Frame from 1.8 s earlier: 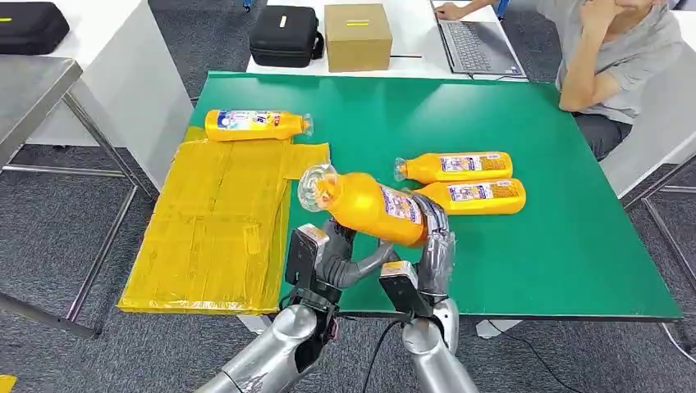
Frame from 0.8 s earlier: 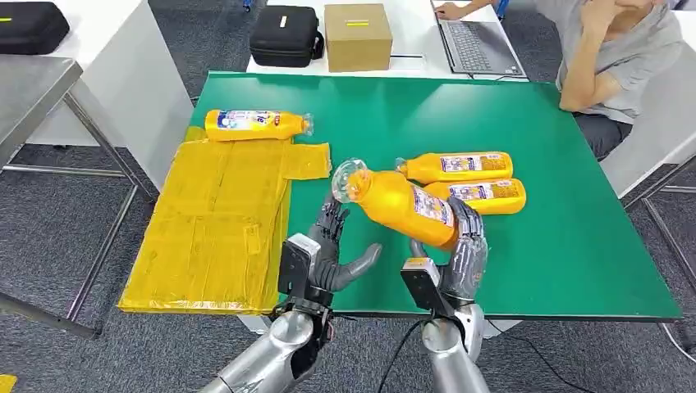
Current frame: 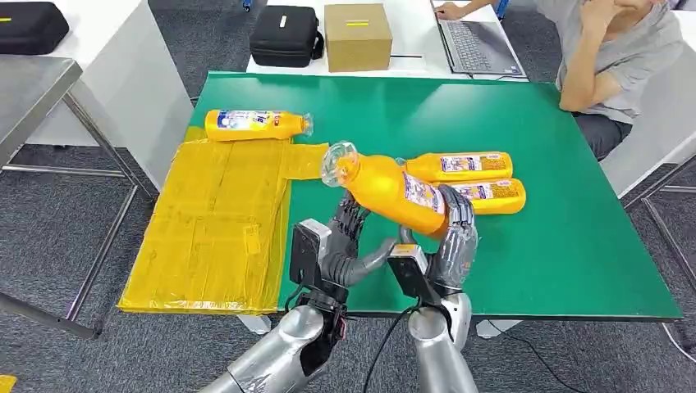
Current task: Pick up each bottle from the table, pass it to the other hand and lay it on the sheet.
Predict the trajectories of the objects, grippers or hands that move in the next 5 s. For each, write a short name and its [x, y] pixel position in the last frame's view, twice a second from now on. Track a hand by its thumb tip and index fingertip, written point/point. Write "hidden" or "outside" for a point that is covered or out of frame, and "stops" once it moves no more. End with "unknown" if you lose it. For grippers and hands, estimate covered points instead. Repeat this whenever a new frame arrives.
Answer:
orange detergent bottle: [390, 193] [365, 200] [356, 201] [346, 201] [341, 197] [339, 193] [318, 200] [285, 214] [263, 223] [258, 225] [253, 228]
left robot hand: [393, 241]/[356, 185] [385, 219]/[328, 185] [390, 221]/[334, 188] [388, 216]/[336, 188] [381, 207]/[332, 183] [373, 204]/[328, 176] [344, 212]/[313, 180] [298, 225]/[290, 190] [269, 235]/[275, 198] [266, 239]/[272, 202] [263, 242]/[268, 207]
right robot hand: [403, 228]/[442, 186] [388, 235]/[418, 188] [384, 238]/[410, 187] [376, 240]/[400, 187] [363, 249]/[402, 189] [360, 254]/[414, 200] [362, 254]/[419, 210] [362, 257]/[419, 215] [361, 259]/[418, 218] stops

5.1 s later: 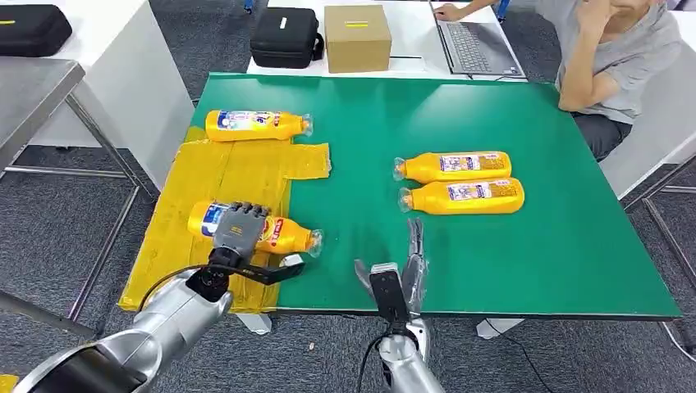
orange detergent bottle: [467, 198] [467, 198] [467, 198] [467, 198] [467, 198] [467, 198] [467, 198] [466, 198] [474, 232] [483, 266] [483, 266]
left robot hand: [262, 243]/[268, 207] [266, 240]/[270, 200] [280, 240]/[282, 196] [309, 247]/[306, 196] [336, 253]/[328, 195] [352, 257]/[345, 189] [345, 251]/[319, 178] [331, 244]/[285, 171] [317, 250]/[267, 185] [307, 255]/[254, 196] [306, 254]/[257, 195]
right robot hand: [358, 261]/[412, 219] [356, 262]/[411, 220] [356, 263]/[410, 220] [358, 262]/[411, 220] [360, 262]/[412, 220] [365, 262]/[419, 221] [399, 258]/[467, 223] [427, 256]/[507, 223] [440, 266]/[512, 232] [451, 274]/[522, 239] [429, 276]/[516, 222]
human hand on the left: [440, 17]/[434, 11] [440, 17]/[434, 11] [440, 17]/[434, 11] [440, 17]/[434, 11] [440, 16]/[434, 11] [440, 16]/[434, 11] [440, 16]/[434, 11] [442, 16]/[435, 10] [443, 16]/[436, 10] [438, 32]/[429, 26] [416, 112]/[395, 105]
human hand on the right: [616, 11]/[607, 0] [615, 10]/[606, 0] [615, 10]/[606, 0] [615, 10]/[606, 0] [615, 10]/[606, 0] [615, 9]/[606, 0] [563, 91]/[558, 92] [505, 175]/[501, 187] [511, 182]/[507, 194] [529, 187]/[526, 197] [550, 188]/[538, 197]

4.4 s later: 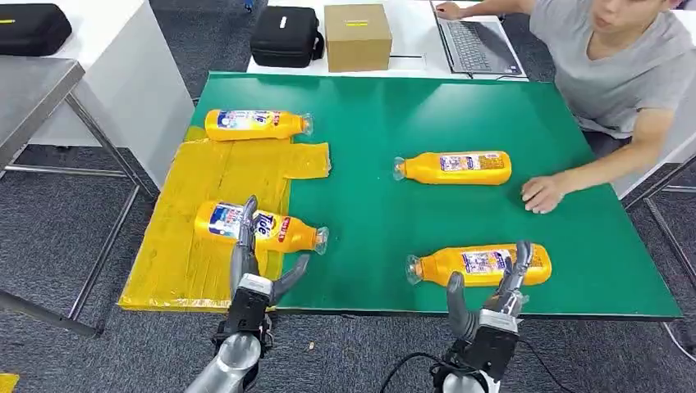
orange detergent bottle: [259, 227] [259, 227] [256, 226] [254, 195] [256, 148] stops
orange detergent bottle: [483, 266] [483, 266] [483, 266] [483, 266] [483, 266] [483, 266] [483, 266] [483, 266] [482, 263] [480, 251] [482, 254]
left robot hand: [307, 255]/[253, 196] [306, 254]/[257, 195] [300, 252]/[249, 193] [287, 247]/[230, 190] [272, 237]/[214, 183] [258, 222]/[197, 172] [264, 229]/[211, 181] [279, 232]/[227, 183] [300, 235]/[256, 188] [313, 237]/[275, 194] [325, 240]/[289, 195]
right robot hand: [456, 274]/[523, 242] [433, 276]/[517, 225] [446, 271]/[535, 219] [502, 266]/[587, 232] [528, 275]/[617, 244] [531, 278]/[611, 245] [522, 275]/[580, 233] [513, 273]/[561, 229] [494, 277]/[527, 227] [494, 285]/[520, 233] [499, 292]/[520, 239]
human hand on the left: [443, 16]/[436, 10] [420, 96]/[402, 89] [367, 187]/[346, 178] [310, 215]/[292, 204] [372, 136]/[354, 126] [483, 67]/[475, 61] [456, 10]/[448, 5] stops
human hand on the right: [525, 187]/[523, 198] [546, 188]/[535, 197] [557, 189]/[542, 197] [557, 189]/[541, 198] [560, 188]/[547, 198] [578, 153]/[570, 165] [624, 17]/[616, 26] outside outside outside outside

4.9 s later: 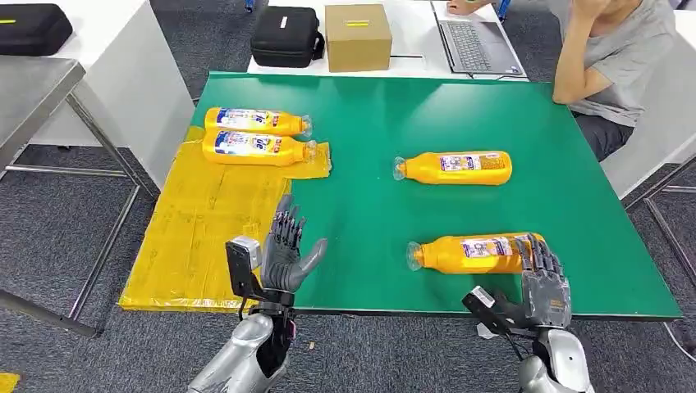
orange detergent bottle: [482, 254] [482, 255] [483, 255] [484, 256] [484, 256] [482, 254] [480, 252] [478, 250] [477, 246] [475, 243] [473, 239]
left robot hand: [324, 240]/[288, 195] [328, 239]/[293, 194] [333, 238]/[298, 193] [337, 238]/[303, 191] [337, 233]/[302, 186] [336, 235]/[302, 188] stops
right robot hand: [498, 292]/[519, 239] [505, 290]/[525, 237] [512, 288]/[531, 236] [519, 287]/[537, 235] [519, 282]/[531, 230] [513, 280]/[525, 226] [508, 277]/[519, 222] [503, 274]/[514, 219] [503, 269]/[511, 221] [502, 264]/[509, 224] [499, 261]/[506, 226]
human hand on the right: outside outside outside [572, 13]/[575, 0] [575, 11]/[582, 0] [572, 12]/[574, 0] [569, 12]/[566, 0] [566, 13]/[559, 0] [561, 14]/[555, 0] [556, 15]/[550, 1] [554, 15]/[549, 1]

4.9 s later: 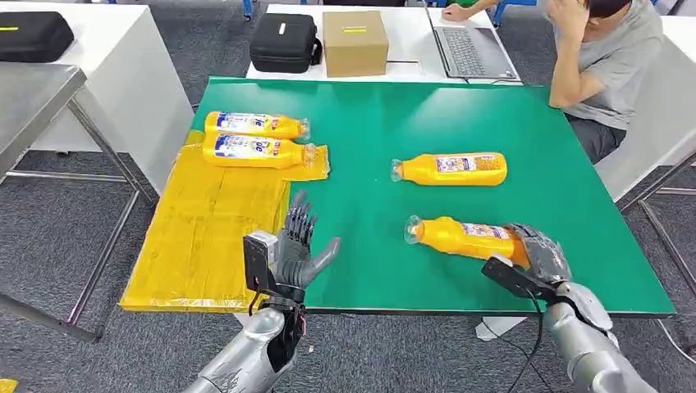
orange detergent bottle: [474, 240] [467, 235] [460, 231] [440, 220] [417, 208] [393, 207] [377, 208] [367, 209] [357, 210] [350, 210] [340, 206]
left robot hand: [338, 239]/[302, 192] [338, 237]/[301, 191] [337, 235]/[299, 189] [348, 245]/[312, 195] [361, 258]/[328, 203] [370, 250]/[334, 200] [376, 244]/[335, 197] [379, 242]/[334, 196] [382, 241]/[334, 195] [379, 231]/[333, 174] [373, 219]/[333, 164]
right robot hand: [501, 261]/[507, 226] [489, 262]/[503, 226] [477, 264]/[500, 227] [455, 254]/[484, 215] [431, 242]/[465, 200] [407, 243]/[440, 199] [393, 245]/[423, 199] [387, 246]/[411, 198] [381, 248]/[399, 198] [369, 244]/[385, 198] [360, 242]/[373, 197]
human hand on the right: [552, 15]/[547, 1] [560, 16]/[555, 1] [567, 16]/[564, 1] [574, 15]/[570, 1] [580, 14]/[575, 0] [580, 13]/[578, 0] stops

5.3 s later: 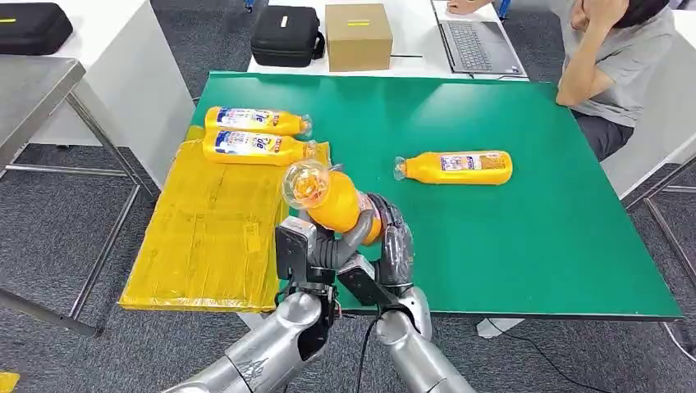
orange detergent bottle: [336, 203] [339, 199] [319, 197] [298, 196] [276, 190] [269, 189] [252, 201] [241, 212] [238, 217] [241, 221] [243, 223]
left robot hand: [370, 213]/[338, 166] [376, 211]/[346, 167] [344, 214]/[328, 166] [312, 218]/[310, 166] [278, 216]/[288, 160] [273, 214]/[284, 161] [267, 220]/[275, 179] [259, 228]/[267, 193] [256, 234]/[265, 199] [259, 237]/[268, 202] [262, 239]/[270, 206]
right robot hand: [358, 241]/[369, 194] [352, 251]/[376, 191] [347, 253]/[379, 196] [341, 255]/[382, 201] [336, 256]/[383, 205] [339, 263]/[386, 211] [340, 262]/[387, 211] [343, 262]/[389, 211] stops

